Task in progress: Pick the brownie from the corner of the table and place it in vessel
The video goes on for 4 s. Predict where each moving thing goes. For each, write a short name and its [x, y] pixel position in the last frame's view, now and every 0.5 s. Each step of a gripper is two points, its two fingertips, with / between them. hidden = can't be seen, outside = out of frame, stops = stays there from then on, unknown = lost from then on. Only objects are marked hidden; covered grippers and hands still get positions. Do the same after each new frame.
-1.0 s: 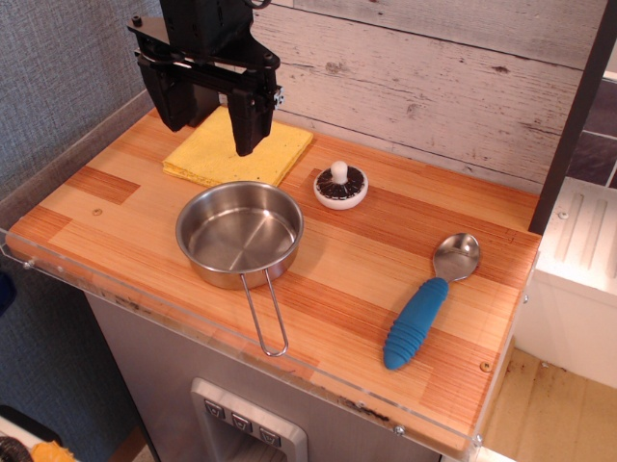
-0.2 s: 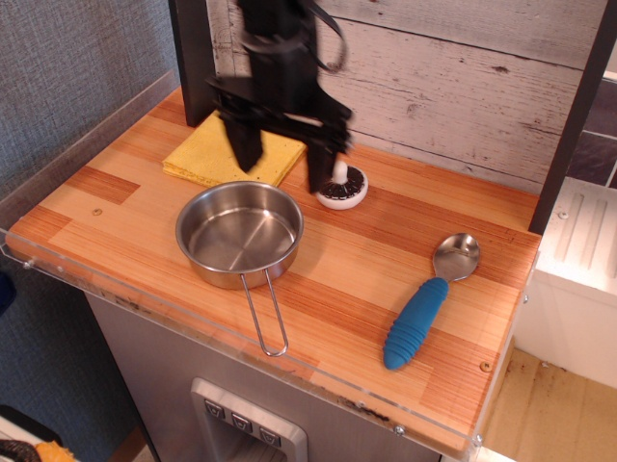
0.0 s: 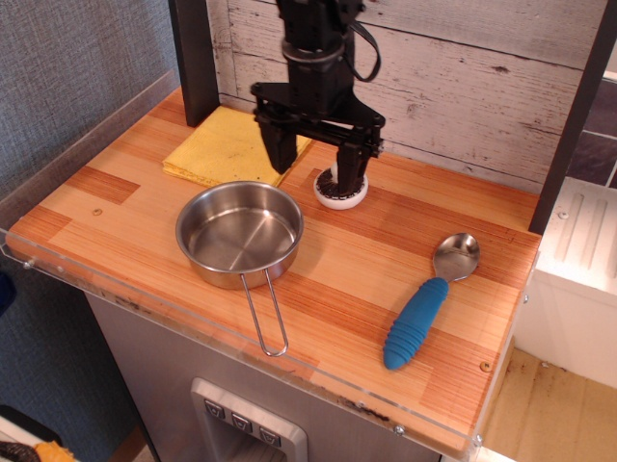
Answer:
black and white toy mushroom: [340, 187] [340, 187] [340, 187] [340, 187] [341, 184] [305, 183] [242, 186] [234, 189] [260, 208]
black robot gripper: [281, 172]/[347, 192] [296, 151]/[358, 168] [302, 166]/[362, 183] [308, 183]/[369, 201] [310, 191]/[371, 207] [276, 190]/[338, 207] [213, 194]/[279, 215] [202, 197]/[269, 216] [201, 193]/[266, 213]

